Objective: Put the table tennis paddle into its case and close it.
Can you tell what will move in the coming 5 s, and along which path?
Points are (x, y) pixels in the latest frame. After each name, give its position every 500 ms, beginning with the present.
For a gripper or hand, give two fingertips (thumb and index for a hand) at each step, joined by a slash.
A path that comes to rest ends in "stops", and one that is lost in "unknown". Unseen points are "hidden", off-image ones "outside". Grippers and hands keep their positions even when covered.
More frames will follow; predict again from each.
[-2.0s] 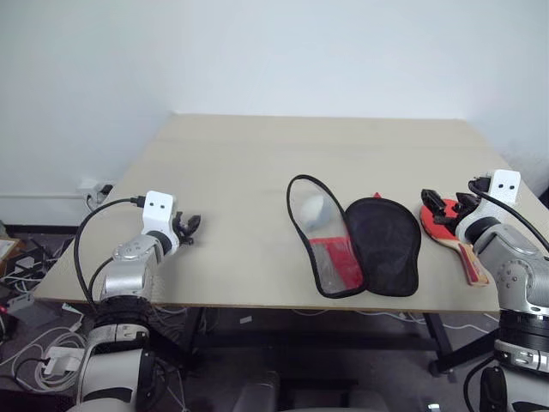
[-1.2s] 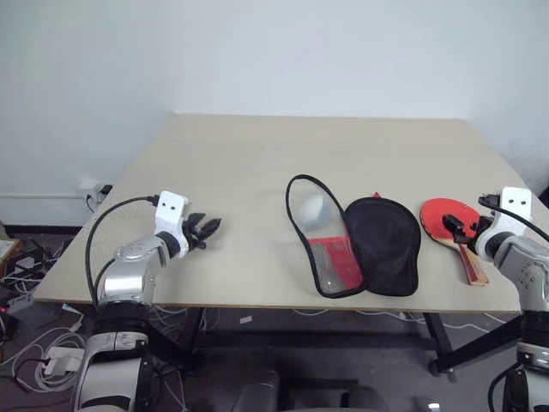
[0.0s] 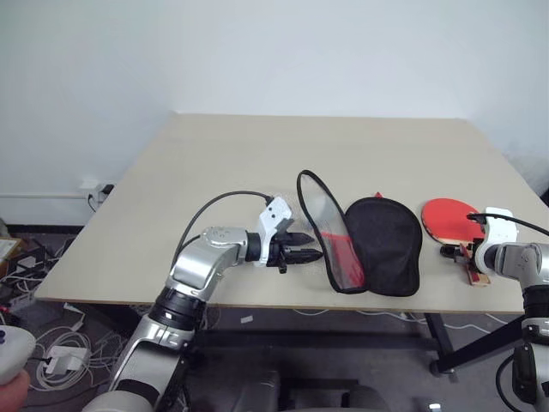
red table tennis paddle: (455, 236) (450, 228) (431, 197) (395, 225) (388, 235) stops
red and black paddle case: (361, 239) (359, 239) (359, 239) (360, 239) (360, 239) (362, 238) (371, 238) (386, 244) stops
left gripper: (314, 239)/(323, 255) (308, 237)/(318, 252) (307, 234)/(317, 249) (310, 231)/(319, 246) (311, 230)/(319, 244) (313, 229)/(321, 243) (328, 226)/(335, 241) (380, 226)/(391, 241) (341, 238)/(360, 251) (362, 247)/(379, 249) (365, 258)/(387, 252)
right gripper: (441, 251)/(470, 244) (449, 246)/(462, 240) (428, 218)/(441, 211) (394, 244)/(407, 238) (387, 255)/(400, 250) (397, 234)/(423, 233) (459, 102)/(542, 123) (451, 151)/(520, 140) (409, 191)/(443, 199) (410, 194)/(440, 203) (422, 192)/(452, 202)

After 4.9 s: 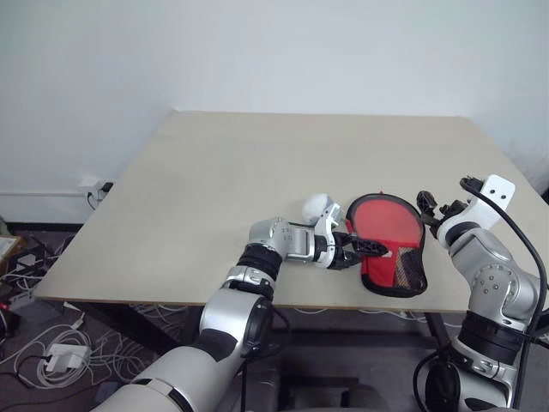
red table tennis paddle: (389, 239) (389, 239) (389, 239) (389, 239) (389, 239) (389, 239) (389, 239) (390, 239) (392, 270) (394, 277) (395, 284)
red and black paddle case: (388, 244) (389, 244) (388, 244) (388, 244) (388, 244) (388, 245) (389, 245) (390, 245) (392, 277) (394, 285) (395, 294)
white and blue plush zipper charm: (318, 210) (318, 210) (318, 210) (318, 210) (318, 210) (318, 210) (318, 210) (318, 210) (329, 221) (331, 224) (332, 228)
left gripper: (365, 258)/(389, 251) (367, 258)/(380, 256) (366, 259)/(377, 258) (363, 258)/(375, 255) (364, 264)/(382, 256) (364, 270)/(390, 257) (369, 270)/(378, 265) (368, 270)/(377, 267) (365, 308)/(375, 305) (357, 305)/(367, 303) (349, 303)/(359, 302)
right gripper: (421, 192)/(451, 203) (427, 191)/(457, 202) (426, 194)/(456, 204) (428, 198)/(457, 208) (426, 199)/(454, 210) (424, 201)/(452, 211) (425, 202)/(453, 212) (423, 202)/(451, 212) (419, 202)/(447, 212) (415, 201)/(444, 210) (412, 200)/(441, 209)

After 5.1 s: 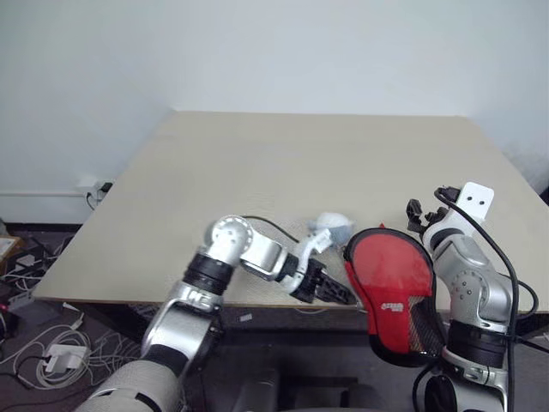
white and blue plush zipper charm: (332, 229) (333, 230) (334, 230) (335, 231) (338, 234) (334, 229) (344, 213) (352, 205) (357, 201) (370, 201) (381, 225)
left gripper: (347, 302)/(358, 301) (339, 270)/(349, 272) (337, 244)/(348, 250) (335, 219)/(347, 228) (335, 226)/(342, 233) (329, 218)/(335, 222) (341, 203)/(347, 206) (350, 194)/(356, 197) (356, 189)/(362, 193) (369, 190)/(376, 193) (382, 216)/(389, 223)
right gripper: (412, 200)/(440, 209) (397, 211)/(427, 216) (379, 228)/(410, 228) (361, 245)/(393, 240) (370, 244)/(398, 241) (369, 253)/(392, 247) (374, 258)/(390, 251) (376, 261)/(390, 254) stops
human hand: outside outside outside outside outside outside outside outside outside (0, 154)/(46, 191) (0, 204)/(8, 230)

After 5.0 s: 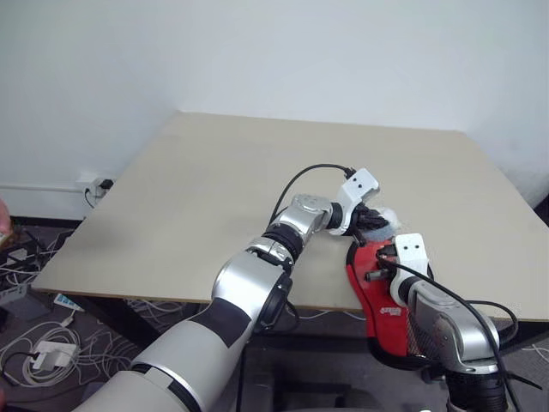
red table tennis paddle: (395, 289) (395, 289) (397, 289) (398, 288) (397, 288) (397, 288) (397, 288) (397, 289) (398, 289) (400, 292) (404, 295)
white and blue plush zipper charm: (381, 225) (379, 233) (381, 234) (382, 237) (376, 241) (375, 232) (378, 217) (397, 220) (450, 233) (451, 282) (479, 349)
left gripper: (382, 216)/(389, 223) (392, 206)/(399, 216) (372, 246)/(376, 259) (374, 265)/(379, 279) (378, 266)/(384, 281) (379, 265)/(385, 280) (379, 264)/(385, 280) (379, 265)/(385, 280) (379, 265)/(385, 281) (381, 268)/(387, 282) (383, 270)/(389, 284)
right gripper: (377, 264)/(389, 257) (376, 262)/(389, 255) (385, 258)/(401, 242) (395, 229)/(412, 228) (373, 230)/(385, 238) (370, 225)/(379, 234) (380, 213)/(384, 221) (394, 217)/(401, 222) (454, 227)/(457, 233) (449, 276)/(463, 291) (476, 343)/(487, 351)
human hand: (0, 204)/(8, 230) outside outside outside outside outside outside outside (3, 342)/(10, 360) outside outside

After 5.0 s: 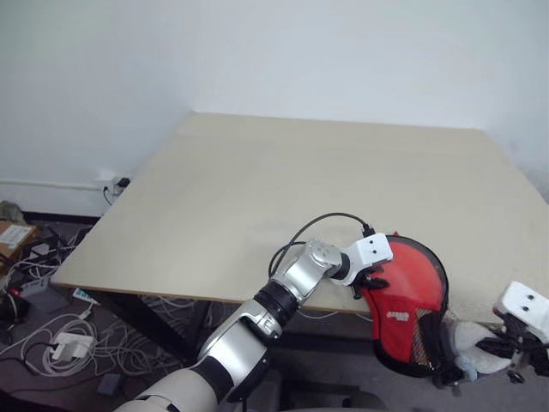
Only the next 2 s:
white and blue plush zipper charm: (479, 349) (462, 399) (435, 405) (406, 376) (372, 351)
left gripper: (383, 270)/(389, 284) (383, 270)/(389, 284) (381, 269)/(387, 283) (373, 262)/(379, 277) (363, 254)/(369, 270)
right gripper: (476, 343)/(487, 351) (469, 393)/(477, 401) (441, 394)/(447, 407) (441, 312)/(432, 338) (449, 233)/(431, 254)

